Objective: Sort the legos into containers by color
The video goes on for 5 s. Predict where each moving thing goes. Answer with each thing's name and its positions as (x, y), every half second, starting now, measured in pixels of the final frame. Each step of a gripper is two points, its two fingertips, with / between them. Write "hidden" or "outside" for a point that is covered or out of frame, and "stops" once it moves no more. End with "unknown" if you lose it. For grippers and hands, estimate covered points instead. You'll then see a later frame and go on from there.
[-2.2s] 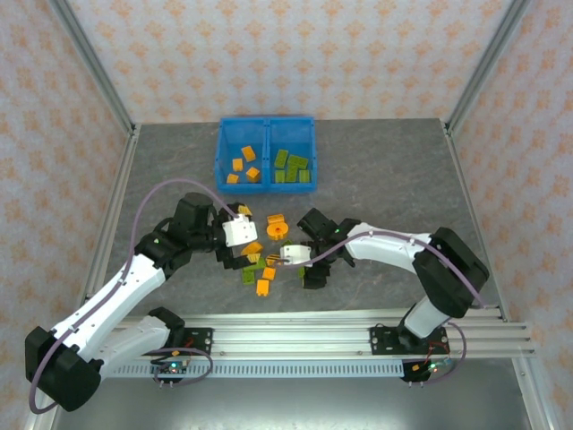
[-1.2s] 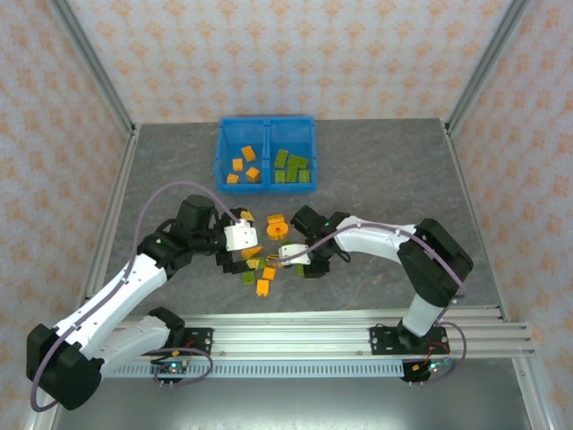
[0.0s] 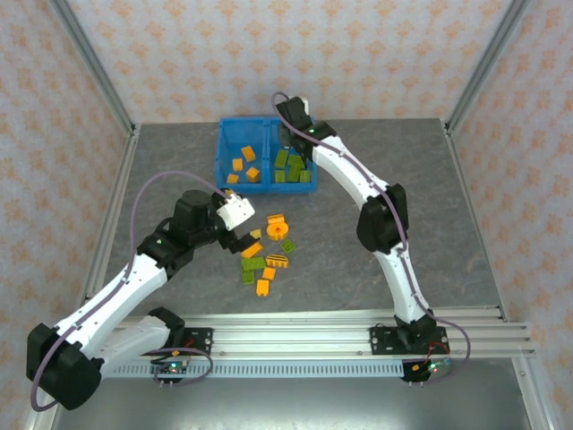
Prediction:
round orange lego: (278, 231) (278, 231) (278, 231) (278, 231) (278, 231) hidden hidden (242, 168) stops
robot's left gripper: (239, 199)/(258, 230) (214, 177)/(245, 195) (195, 174)/(229, 188) (197, 176)/(230, 192) (199, 176)/(232, 193) (192, 176)/(227, 194) (181, 174)/(218, 190) (180, 174)/(217, 189) (198, 167)/(234, 172) (247, 206)/(277, 209) (261, 219)/(284, 217)
robot's right gripper: (290, 133)/(296, 133) (300, 149)/(310, 149) (266, 215)/(297, 212) (266, 232)/(293, 228) (270, 231)/(288, 228) (247, 143)/(266, 143) (228, 155)/(244, 152) (220, 147)/(242, 143) (278, 126)/(308, 123) (304, 184)/(336, 178) (303, 185)/(336, 180)

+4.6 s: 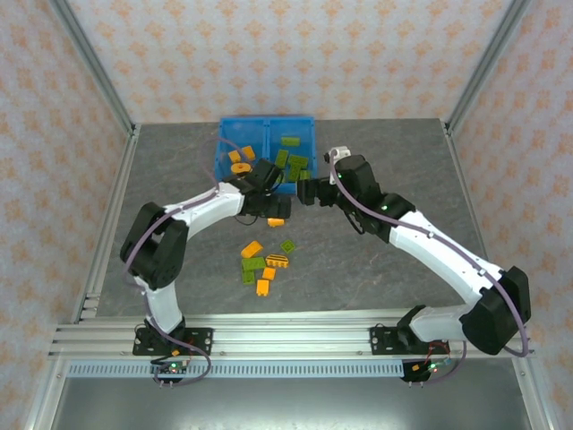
curved orange lego: (276, 219) (272, 219) (268, 218) hidden hidden (254, 149) (254, 150) (254, 150) (254, 150) hidden hidden
orange lego with black stripes: (277, 261) (277, 261) (277, 261) (277, 261) (277, 261) (277, 261) hidden hidden (261, 237) (231, 159) (226, 152)
robot's left gripper: (253, 209)/(283, 211) (263, 219)/(282, 217) (264, 223)/(278, 221) (226, 137)/(241, 134) (237, 133)/(253, 130) (225, 131)/(248, 127) (182, 164)/(217, 165) (172, 182)/(210, 191) (172, 182)/(210, 191) (154, 182)/(194, 187) (152, 182)/(193, 186)
robot's right gripper: (303, 184)/(335, 178) (303, 185)/(336, 181) (304, 188)/(336, 184) (299, 189)/(330, 185) (303, 185)/(334, 181) (300, 190)/(331, 185) (271, 269)/(281, 243) (276, 269)/(277, 258) (269, 254)/(271, 249) (221, 145)/(227, 142) (226, 168)/(233, 166)

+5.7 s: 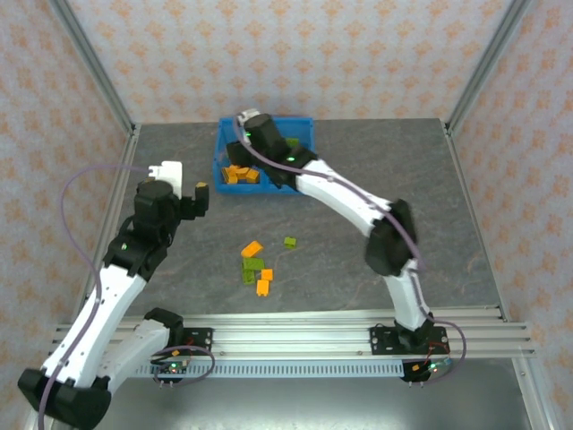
small green square lego: (290, 242) (290, 242) (290, 242) hidden hidden hidden (295, 149) stops
robot's left gripper: (159, 183)/(198, 185) (261, 207)/(290, 209) (276, 237)/(299, 241) (286, 241)/(295, 243) (279, 176)/(288, 177) (281, 125)/(289, 125) (282, 135)/(297, 134) (262, 120)/(279, 119) (237, 224)/(254, 223) (240, 261)/(254, 257) (242, 263)/(252, 260)
robot's right gripper: (232, 148)/(246, 144) (310, 165)/(344, 159) (319, 196)/(351, 185) (324, 197)/(357, 187) (331, 209)/(363, 199) (326, 212)/(357, 203) (327, 211)/(358, 203) (315, 207)/(345, 199) (302, 208)/(331, 200) stops

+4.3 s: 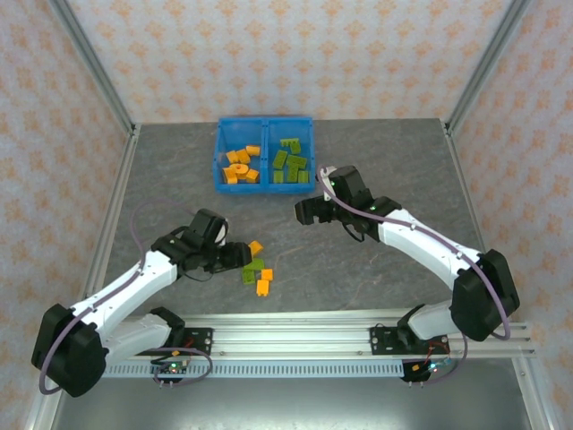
green rectangular lego: (253, 263) (253, 263) (257, 264) (264, 242) (269, 212) (273, 184) (277, 156) (277, 151) stops
robot's left gripper: (232, 263)/(249, 259) (240, 261)/(251, 257) (248, 261)/(253, 259) (252, 249)/(253, 248) (268, 177)/(268, 177) (280, 120)/(280, 120) (278, 130)/(285, 131) (254, 175)/(268, 177) (231, 265)/(255, 268) (241, 270)/(258, 273) (243, 267)/(252, 268)
robot's right gripper: (300, 209)/(328, 201) (301, 205)/(329, 197) (301, 205)/(329, 198) (302, 205)/(330, 198) (314, 199)/(345, 193) (321, 195)/(352, 189) (322, 195)/(354, 190) (309, 211)/(336, 202) (305, 221)/(330, 210) stops

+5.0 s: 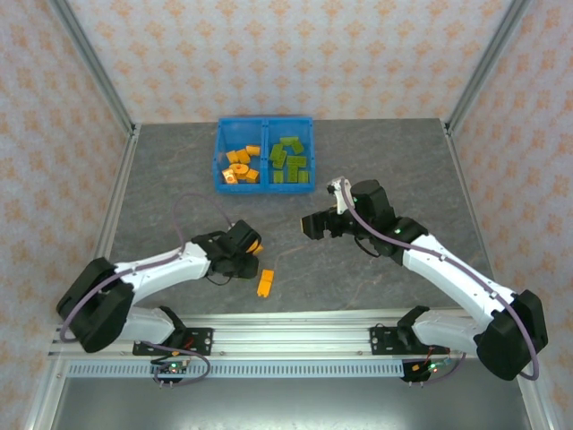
orange rectangular lego: (252, 249) (252, 249) (252, 249) (252, 249) (252, 249) (252, 249) (252, 249) (252, 249) hidden (257, 199) hidden
robot's left gripper: (243, 267)/(252, 268) (258, 192)/(268, 193) (280, 134)/(289, 134) (284, 147)/(297, 147) (279, 126)/(295, 125) (226, 183)/(255, 203) (238, 227)/(257, 250) (242, 243)/(256, 259) (247, 247)/(253, 254) (244, 164)/(253, 169) (240, 142)/(249, 144)
robot's right gripper: (304, 220)/(329, 210) (299, 227)/(318, 212) (302, 226)/(322, 210) (305, 225)/(326, 209) (305, 219)/(329, 207) (292, 218)/(315, 205) (293, 215)/(315, 201) (294, 216)/(318, 201) (296, 216)/(320, 201) (297, 216)/(321, 201) (304, 211)/(329, 195)

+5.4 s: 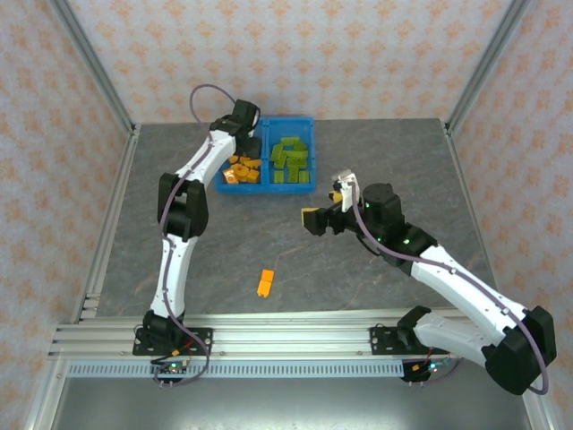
orange studded lego: (264, 288) (264, 288) (264, 288) hidden hidden hidden hidden hidden (233, 142) stops
robot's left gripper: (239, 149)/(253, 151) (226, 151)/(244, 153) (253, 259)/(269, 264) (256, 285)/(273, 292) (259, 287)/(268, 290) (244, 220)/(253, 221) (236, 141)/(244, 139) (227, 139)/(241, 137) (217, 151)/(234, 148) (256, 250)/(272, 257) (263, 267)/(280, 278)
robot's right gripper: (304, 211)/(329, 196) (298, 211)/(323, 198) (305, 203)/(332, 188) (305, 203)/(332, 188) (305, 204)/(332, 188) (296, 217)/(317, 196) (287, 240)/(304, 215) (292, 239)/(311, 214) (293, 227)/(315, 204) (296, 216)/(322, 198) (297, 213)/(323, 197)

